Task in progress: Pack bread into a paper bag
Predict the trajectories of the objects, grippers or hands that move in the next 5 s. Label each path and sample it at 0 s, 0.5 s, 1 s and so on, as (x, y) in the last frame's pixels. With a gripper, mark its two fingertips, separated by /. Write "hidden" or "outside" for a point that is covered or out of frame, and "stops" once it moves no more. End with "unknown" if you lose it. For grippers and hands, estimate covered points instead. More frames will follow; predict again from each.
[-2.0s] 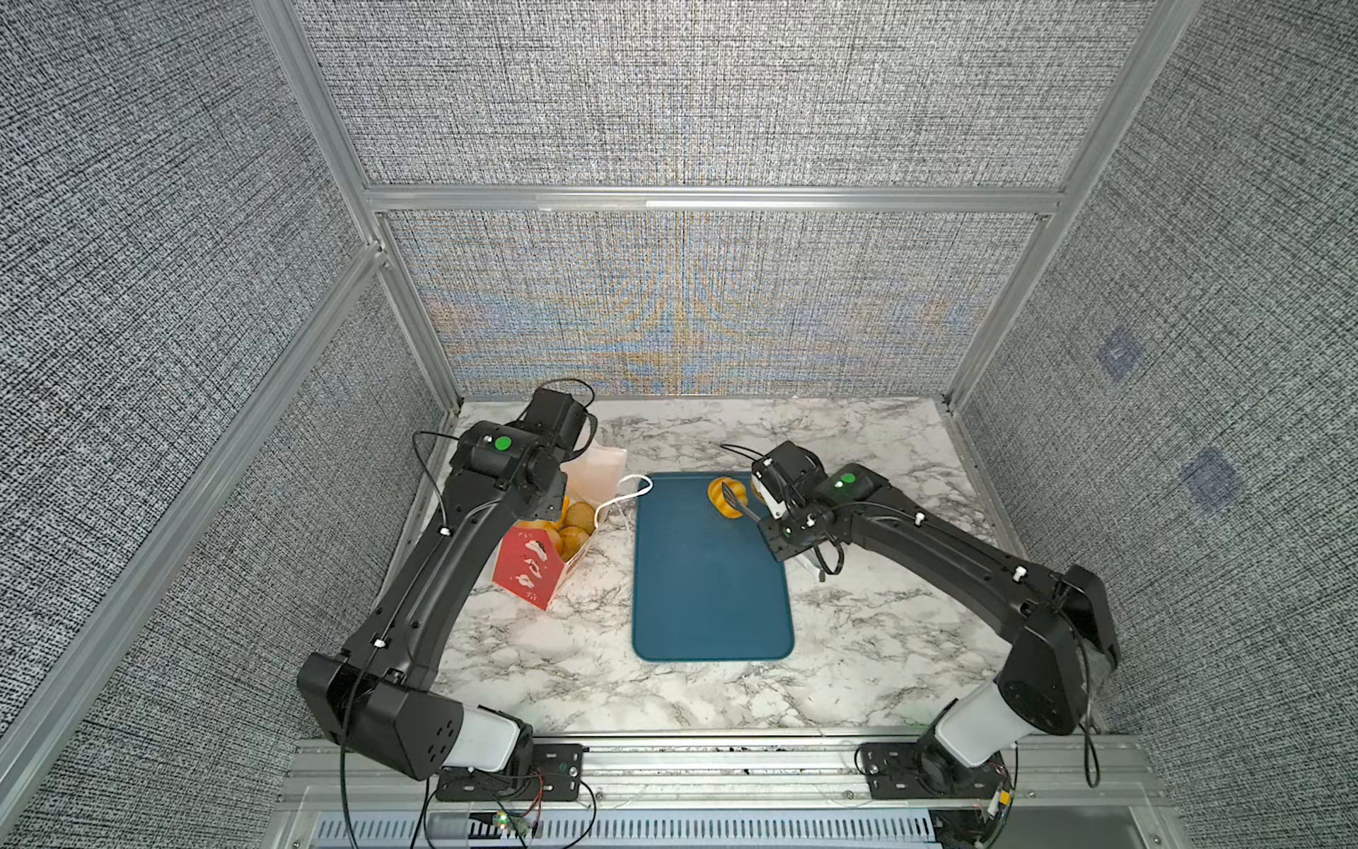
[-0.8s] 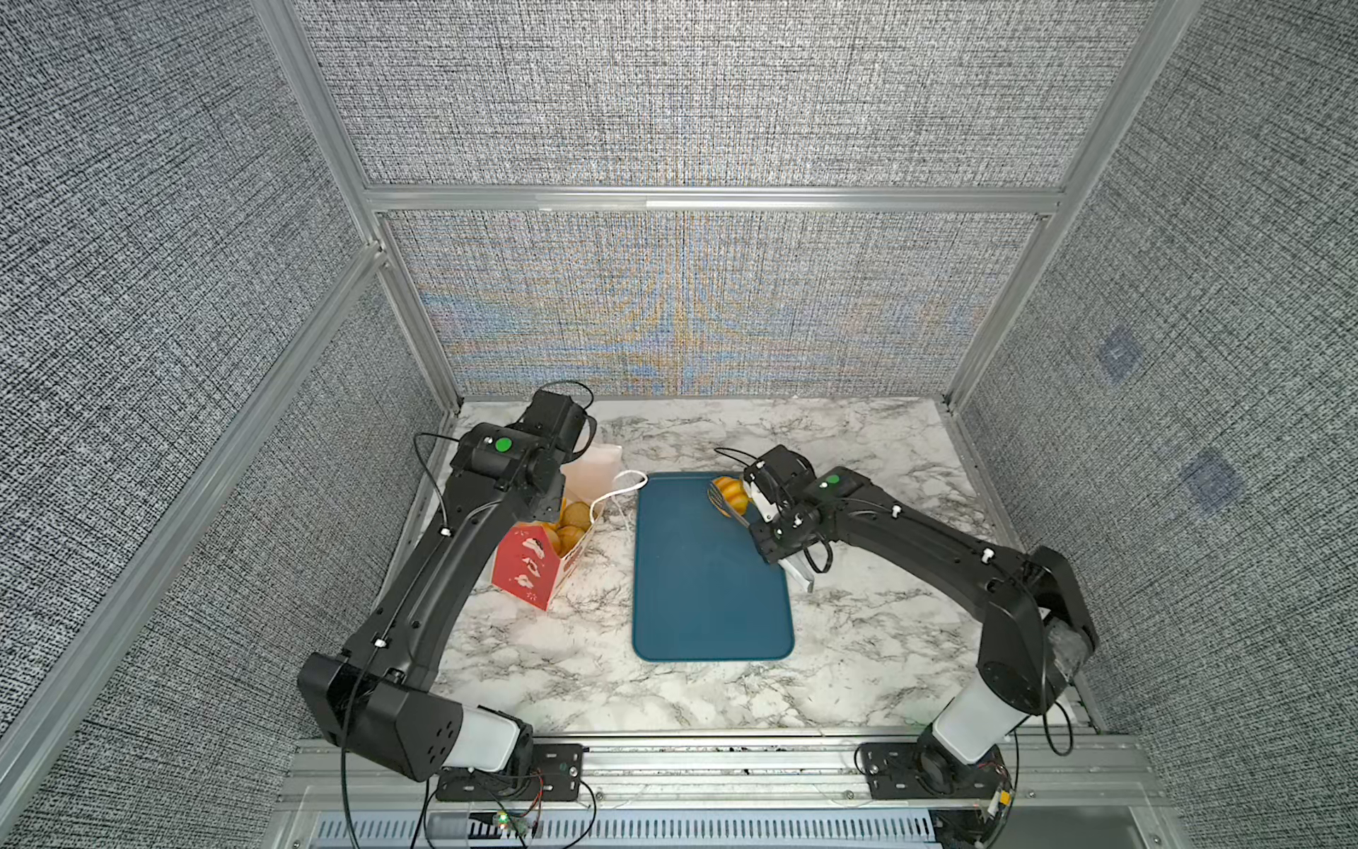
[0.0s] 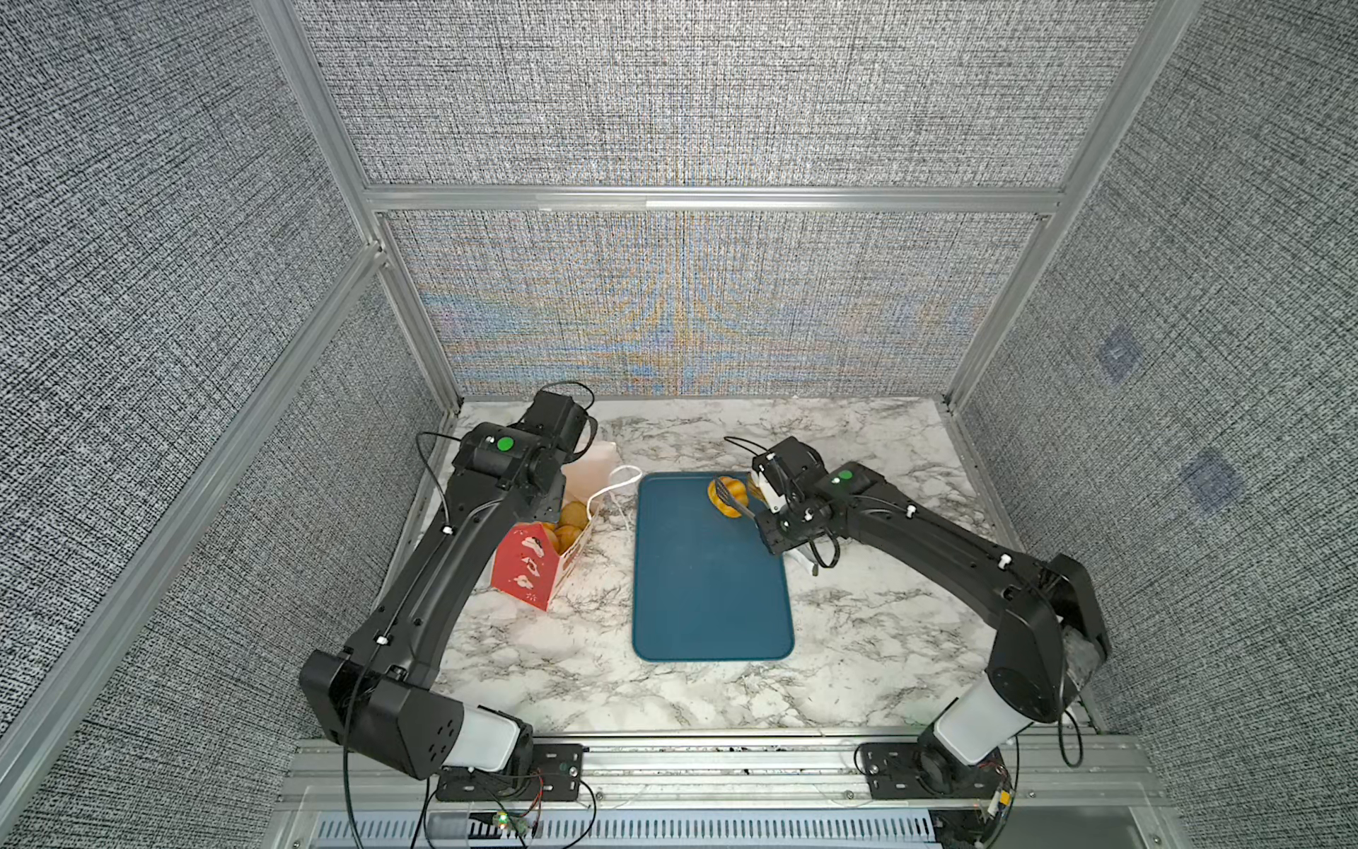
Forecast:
golden croissant: (728, 497) (728, 497) (726, 495) (721, 494) (719, 492) (712, 487) (673, 458) (634, 430) (606, 445) (592, 460) (593, 457)
metal tongs with white handle: (770, 524) (768, 524) (766, 531) (766, 533) (766, 531) (763, 520) (741, 501) (719, 483) (697, 497) (685, 510) (684, 506)
robot's right gripper: (763, 539)/(787, 528) (759, 542)/(783, 532) (757, 546)/(780, 537) (759, 547)/(775, 540) (759, 547)/(773, 541) (760, 528)/(773, 524) (764, 496)/(777, 492) (723, 485)/(735, 480) (683, 521)/(694, 515) stops

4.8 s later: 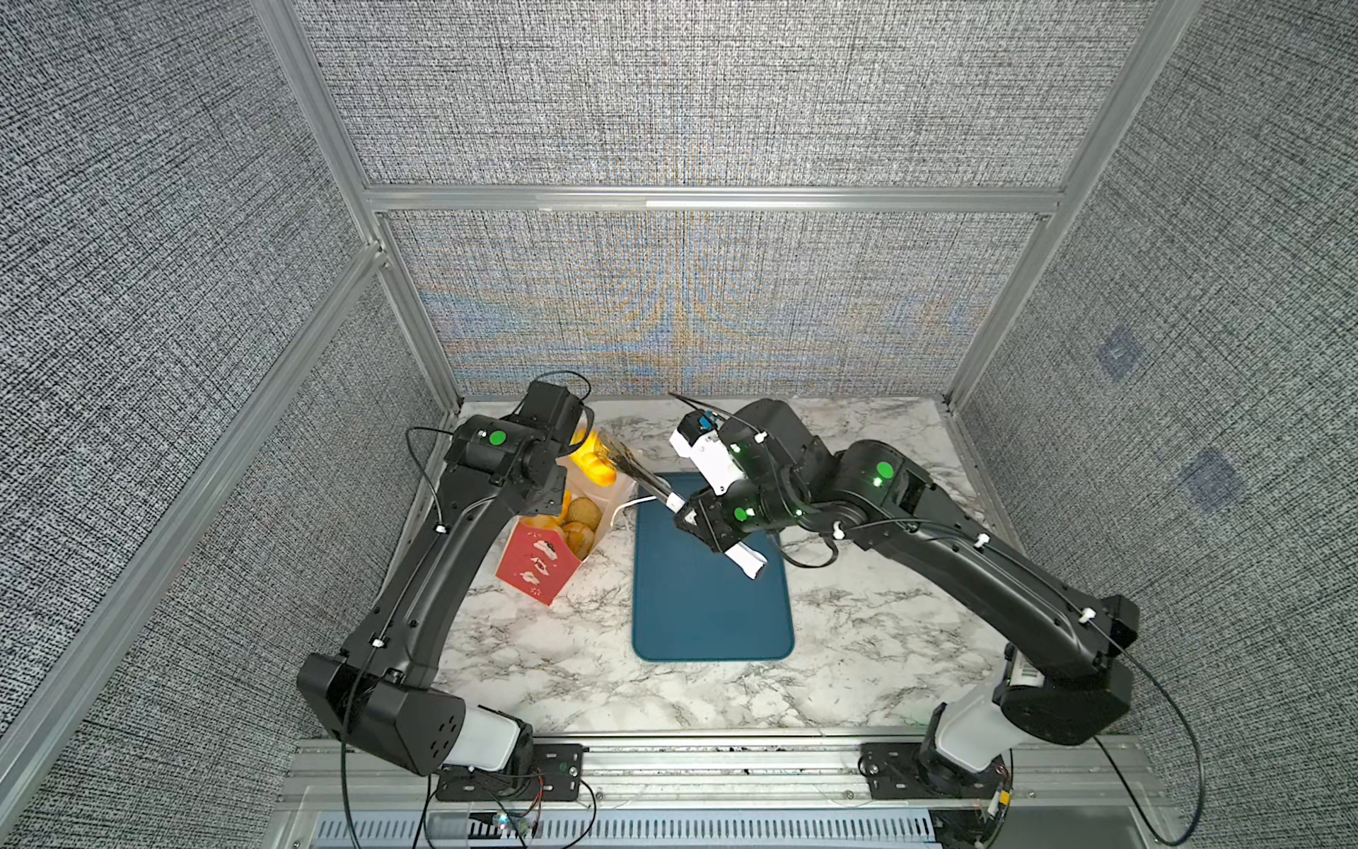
golden croissant: (592, 458) (595, 454) (598, 450) (600, 445) (601, 444) (580, 496) (580, 508) (577, 498) (579, 477) (590, 474) (591, 480)
red and white paper bag: (567, 518) (567, 518) (567, 518) (568, 516) (569, 514) (569, 514) (564, 510) (552, 500) (546, 485) (555, 484) (562, 488)
metal tongs with white handle: (683, 507) (684, 502) (685, 497) (685, 490) (685, 488) (684, 486) (691, 481) (698, 478) (704, 476) (708, 475) (713, 461)
round bread bun: (577, 537) (577, 537) (577, 537) (579, 535) (581, 533) (581, 534) (569, 535) (554, 528) (560, 506) (573, 500) hidden
golden bread roll: (545, 529) (545, 529) (545, 529) (547, 525) (549, 523) (550, 522) (540, 518) (524, 509) (527, 499) (545, 498) (548, 498)
robot's left gripper: (517, 496)/(521, 496) (516, 497)/(519, 497) (517, 494)/(520, 495) (518, 493)/(521, 493) (519, 490)/(523, 491) (520, 489)/(523, 490) (519, 488)/(522, 488) (488, 462)/(491, 462) (478, 455)/(481, 453) (483, 457)/(485, 455) (497, 450)/(498, 447)
robot's right gripper: (676, 520)/(688, 513) (680, 515)/(691, 508) (680, 511)/(695, 502) (678, 505)/(697, 494) (679, 506)/(700, 494) (677, 506)/(702, 492) (683, 500)/(708, 486) (695, 495)/(721, 481) (702, 496)/(727, 481) (705, 493)/(730, 479) (709, 485)/(735, 471)

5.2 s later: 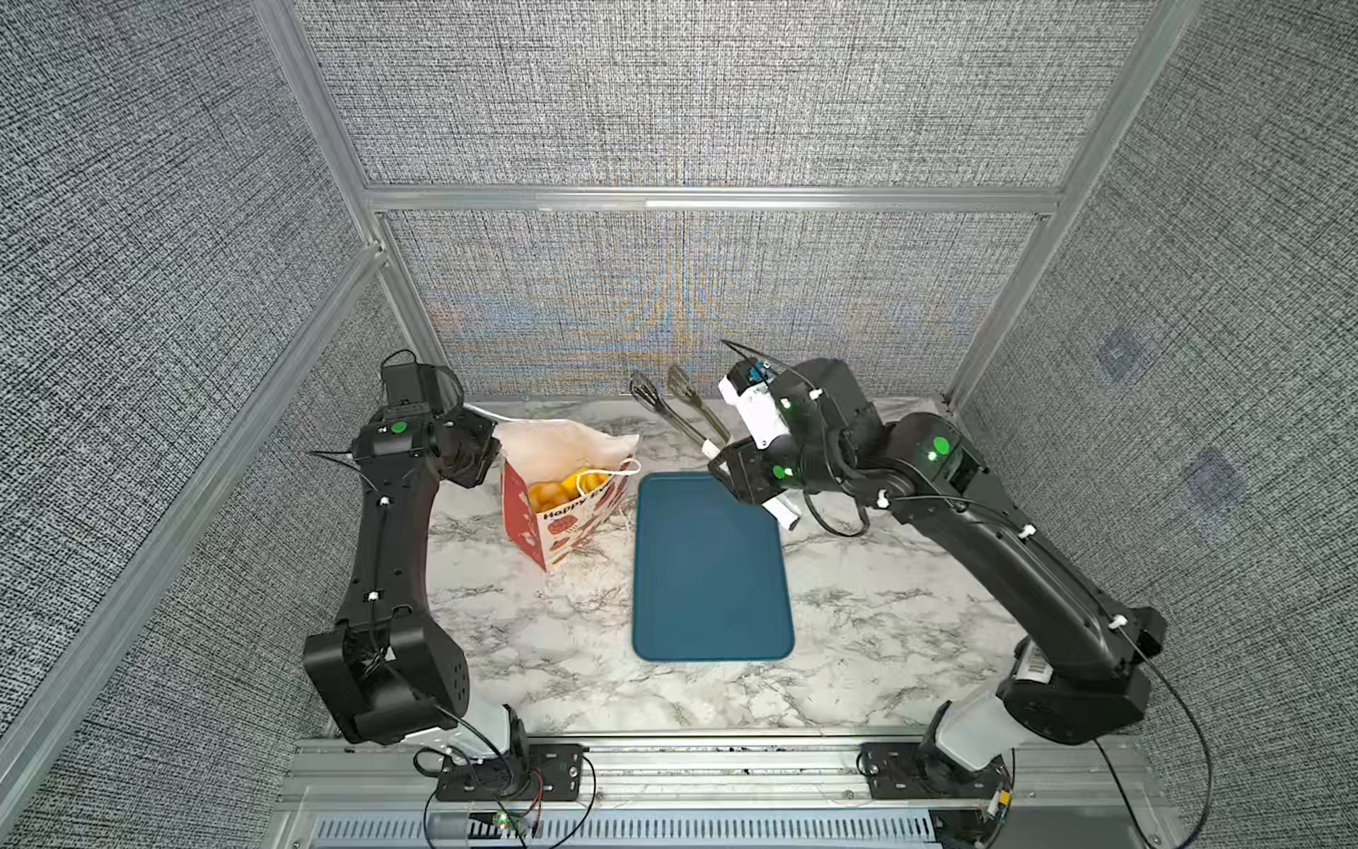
red and white paper bag: (564, 488) (557, 483) (554, 480) (554, 480) (554, 480) (554, 480) (567, 473) (579, 452) (582, 446) (585, 437) (588, 431)
metal tongs with white handle: (717, 448) (724, 449) (724, 451) (718, 448) (716, 453) (713, 461) (721, 461) (757, 452) (795, 464) (830, 473) (858, 478)
robot's left gripper: (498, 447)/(499, 445) (493, 457)/(507, 413) (474, 457)/(501, 408) (452, 493)/(500, 452) (447, 575)/(505, 543) (481, 576)/(542, 562) (512, 531)/(568, 525) (532, 485)/(584, 482) (522, 475)/(576, 473) (504, 495)/(563, 491) (481, 501)/(545, 492)
robot's right gripper: (711, 466)/(738, 453) (721, 465)/(748, 453) (718, 467)/(745, 454) (710, 466)/(737, 453) (704, 468)/(730, 455) (705, 478)/(731, 465) (715, 475)/(741, 463) (750, 466)/(777, 458) (793, 488)/(821, 485) (827, 493)/(853, 495) (843, 498)/(866, 503)

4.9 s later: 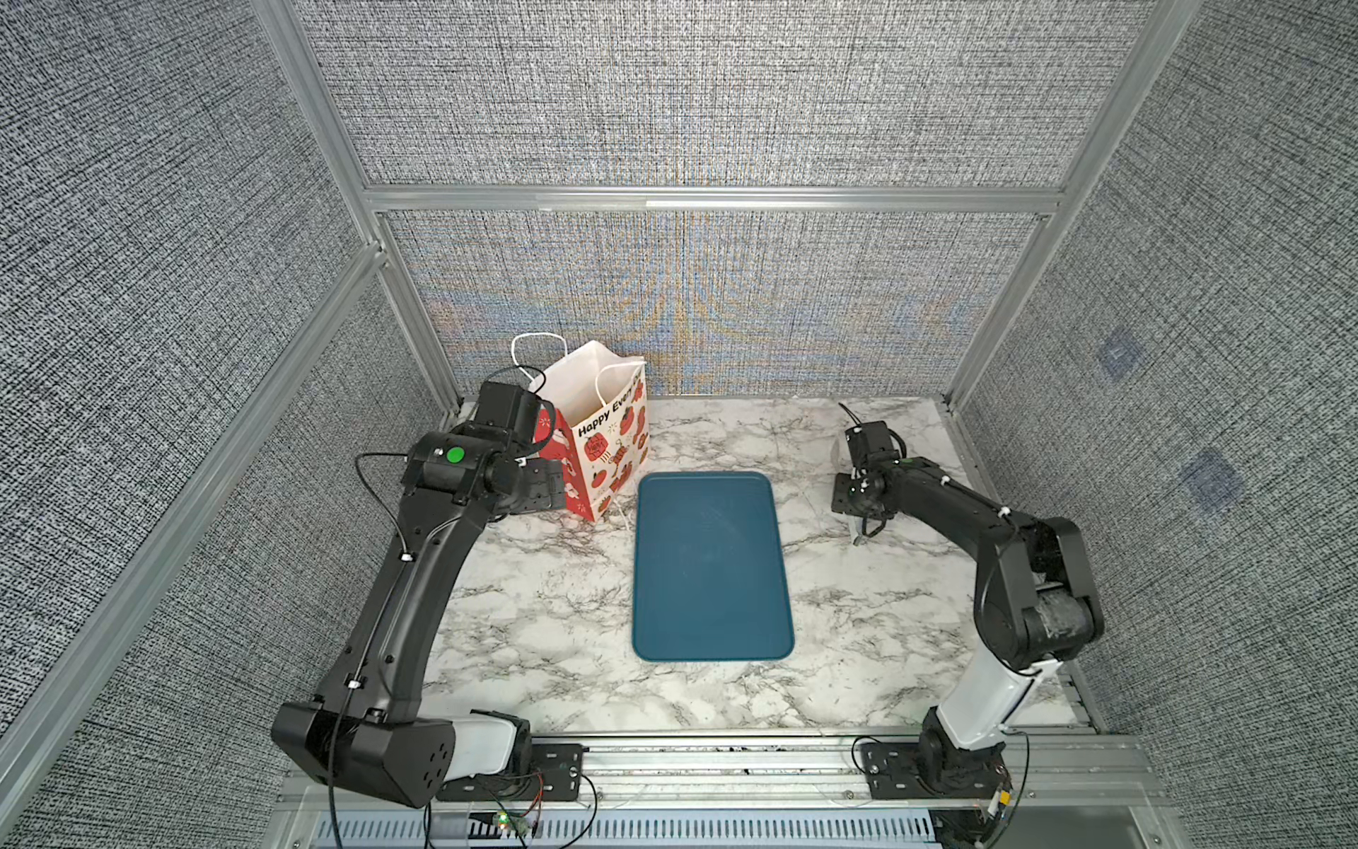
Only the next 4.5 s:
robot's left gripper: (486, 499)/(549, 491) (461, 506)/(529, 495) (449, 499)/(519, 490) (452, 508)/(523, 500) (488, 548)/(548, 547) (508, 515)/(561, 515) (498, 512)/(551, 506) stops
robot's right gripper: (840, 500)/(865, 505) (847, 490)/(869, 496) (846, 474)/(878, 482) (843, 461)/(891, 470) (791, 470)/(844, 470) (786, 506)/(837, 506) (798, 515)/(851, 513) (862, 523)/(918, 524) (869, 511)/(924, 514) (865, 510)/(918, 511)

